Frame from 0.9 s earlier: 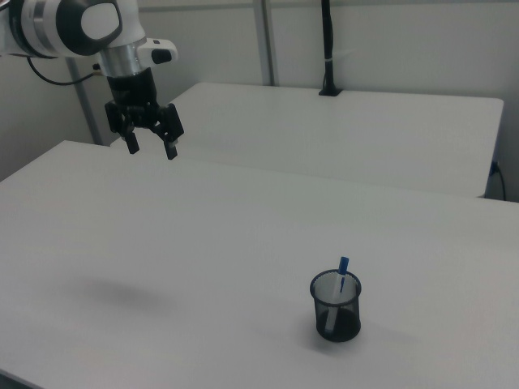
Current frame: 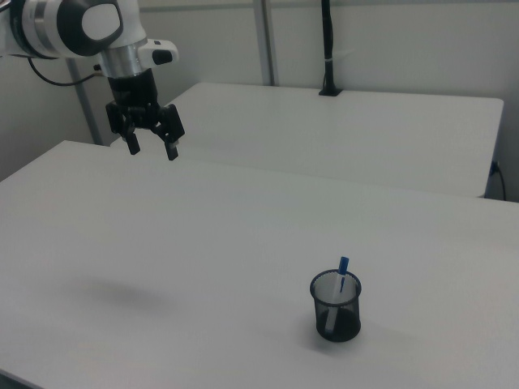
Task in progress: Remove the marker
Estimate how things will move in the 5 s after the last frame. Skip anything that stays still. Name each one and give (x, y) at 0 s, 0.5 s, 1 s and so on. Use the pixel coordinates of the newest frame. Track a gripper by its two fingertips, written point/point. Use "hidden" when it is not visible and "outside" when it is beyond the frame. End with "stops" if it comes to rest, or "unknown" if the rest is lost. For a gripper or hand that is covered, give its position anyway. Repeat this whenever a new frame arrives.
blue and white marker: (337, 295) (337, 295) (337, 295) (337, 295) (337, 295) (337, 293) (338, 278) (336, 267) (304, 280) (272, 293) (256, 306)
gripper: (173, 158)/(138, 153) (198, 163)/(160, 159) (245, 181)/(205, 176) (314, 219)/(273, 212) (344, 250)/(312, 245) (351, 266)/(328, 262) (344, 268)/(336, 267) (346, 225)/(337, 224) (293, 211)/(285, 211) (268, 251)/(261, 250) (268, 278)/(251, 274)

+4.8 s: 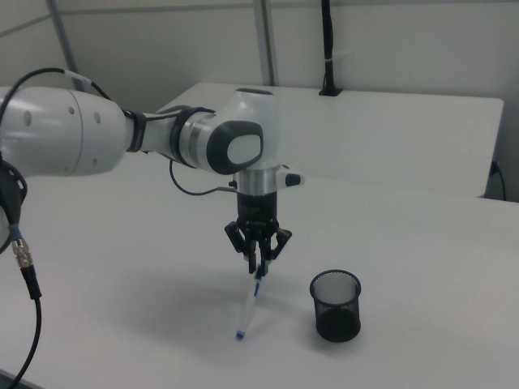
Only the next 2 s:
blue and white marker: (251, 302) (269, 315) (288, 320) (285, 320) (277, 318)
gripper: (264, 273)/(255, 272) (262, 241)/(227, 236) (189, 185)/(156, 182) (166, 160)/(133, 157) (167, 161)/(134, 157)

